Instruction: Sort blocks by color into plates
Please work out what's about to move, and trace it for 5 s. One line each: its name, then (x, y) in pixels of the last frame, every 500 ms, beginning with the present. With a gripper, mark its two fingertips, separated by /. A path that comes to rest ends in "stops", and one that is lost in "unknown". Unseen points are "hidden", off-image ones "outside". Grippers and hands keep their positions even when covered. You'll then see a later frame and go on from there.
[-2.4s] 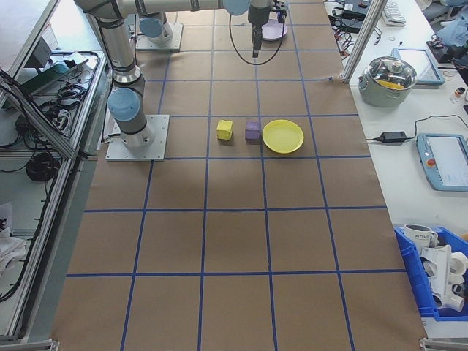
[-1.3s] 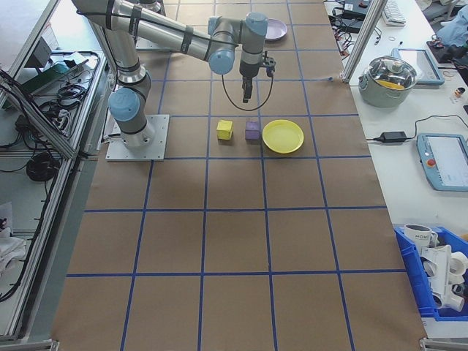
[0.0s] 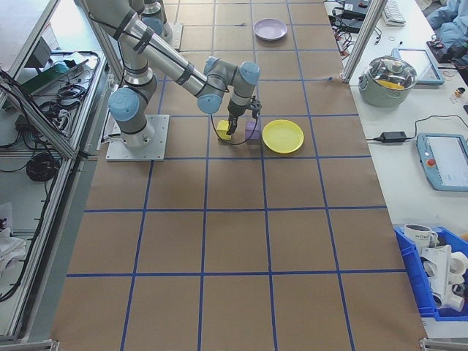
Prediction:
yellow block: (224, 129) (247, 130) (269, 130) (290, 131) (290, 132) stops
purple block: (252, 130) (252, 130) (252, 130) (252, 130) (252, 130) (253, 130) (257, 125) (261, 120) (262, 103) (260, 68) (254, 59)
left gripper: (229, 135)/(230, 127) (252, 134)/(253, 127) (274, 133)/(276, 127) (294, 132)/(296, 126) (278, 128)/(281, 122) (264, 125)/(267, 118) (262, 123)/(265, 117) (260, 122)/(263, 115) (258, 105)/(260, 100) (255, 70)/(257, 65) (256, 60)/(259, 55)

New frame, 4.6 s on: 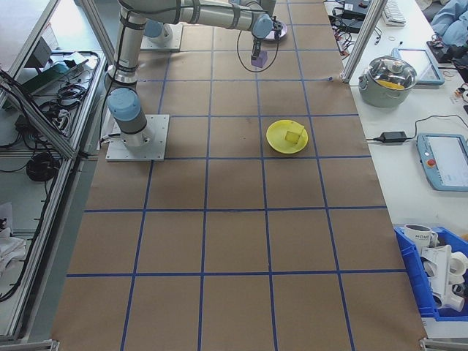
purple block: (259, 59) (252, 60) (245, 61) (239, 61) stops
left gripper: (254, 61)/(257, 56) (256, 60)/(260, 55) (259, 60)/(263, 55) (262, 59)/(266, 54) (259, 54)/(263, 50) (256, 49)/(261, 46) (254, 46)/(259, 44) stops
right gripper: outside outside outside outside outside outside (245, 39)/(253, 46) (240, 45)/(249, 55) (238, 50)/(247, 59) stops

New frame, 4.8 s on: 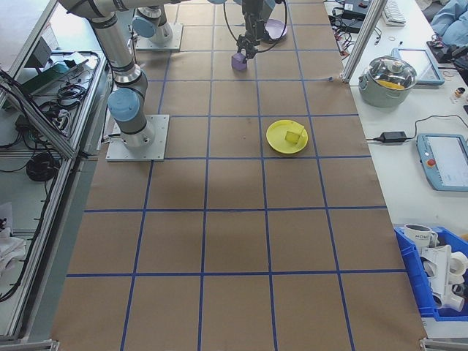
purple block: (239, 61) (240, 57) (251, 40) (263, 21) (268, 21) (271, 25) (273, 27) stops
right gripper: (238, 55)/(245, 62) (239, 50)/(247, 57) (249, 35)/(256, 40) (261, 17)/(266, 21) (266, 15)/(271, 19) (270, 17)/(274, 20) (273, 18)/(276, 21) outside outside outside outside

